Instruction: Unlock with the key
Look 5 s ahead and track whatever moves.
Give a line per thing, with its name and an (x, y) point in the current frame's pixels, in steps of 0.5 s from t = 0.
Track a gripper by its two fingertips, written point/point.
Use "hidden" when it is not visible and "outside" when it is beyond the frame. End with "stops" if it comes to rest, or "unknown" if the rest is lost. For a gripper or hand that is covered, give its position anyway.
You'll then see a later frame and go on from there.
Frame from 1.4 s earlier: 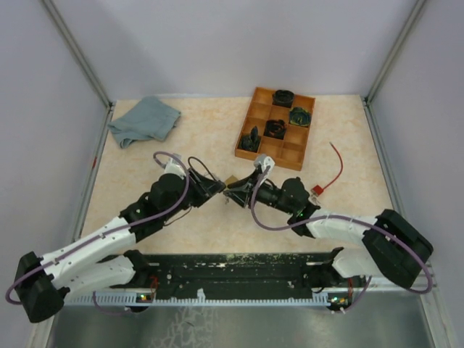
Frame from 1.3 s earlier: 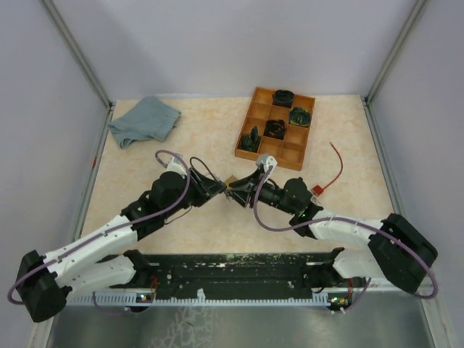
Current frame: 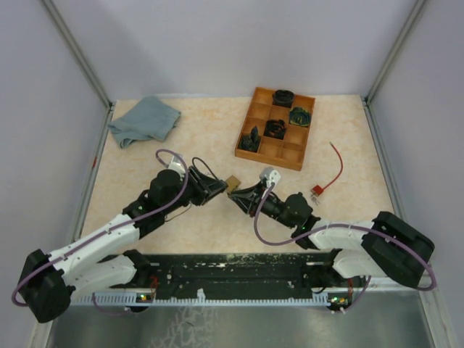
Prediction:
black cable lock: (210, 175) (210, 174) (212, 172) (213, 170) (215, 168) (209, 166) (207, 167) (213, 176) (220, 184) (230, 193) (229, 191)
small silver keys: (231, 193) (229, 195) (231, 193) (231, 191) (232, 189) (229, 186) (226, 187) (225, 199) (228, 209) (234, 216) (231, 216)
robot's left gripper: (222, 188)/(226, 183) (222, 189)/(226, 184) (226, 187)/(231, 183) (227, 188)/(231, 184) (227, 183)/(232, 179) (222, 181)/(226, 178) (220, 179)/(223, 181) (221, 184)/(223, 187) (226, 195)/(228, 198) (232, 204)/(235, 208) (235, 209)/(238, 213)
robot's right gripper: (229, 195)/(231, 192) (228, 195)/(229, 194) (231, 190)/(232, 190) (230, 191)/(230, 191) (228, 184)/(228, 184) (224, 183)/(224, 183) (222, 183)/(222, 183) (224, 189)/(223, 188) (237, 184)/(239, 180) (228, 192)/(232, 187) (228, 191)/(228, 190)

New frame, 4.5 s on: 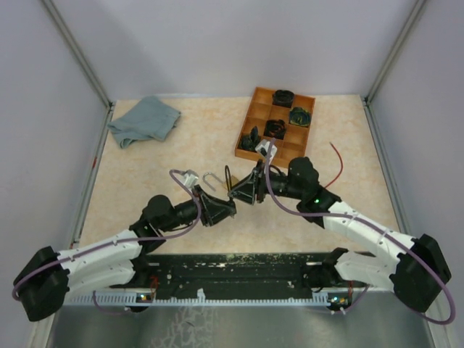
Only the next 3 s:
black cable lock: (231, 194) (229, 190) (227, 187) (217, 179) (208, 181) (199, 183) (190, 185)
small silver keys: (234, 216) (231, 216) (227, 215) (218, 213) (209, 212) (200, 212) (192, 212)
robot's left gripper: (232, 204)/(235, 208) (235, 210)/(238, 214) (232, 213)/(235, 217) (212, 199)/(218, 198) (189, 202)/(196, 198) (181, 206)/(199, 197) (160, 180)/(182, 172)
robot's right gripper: (228, 192)/(231, 187) (228, 189)/(228, 189) (242, 171)/(245, 169) (265, 171)/(278, 167) (279, 177)/(294, 173) (290, 181)/(308, 177) (301, 183)/(325, 181)

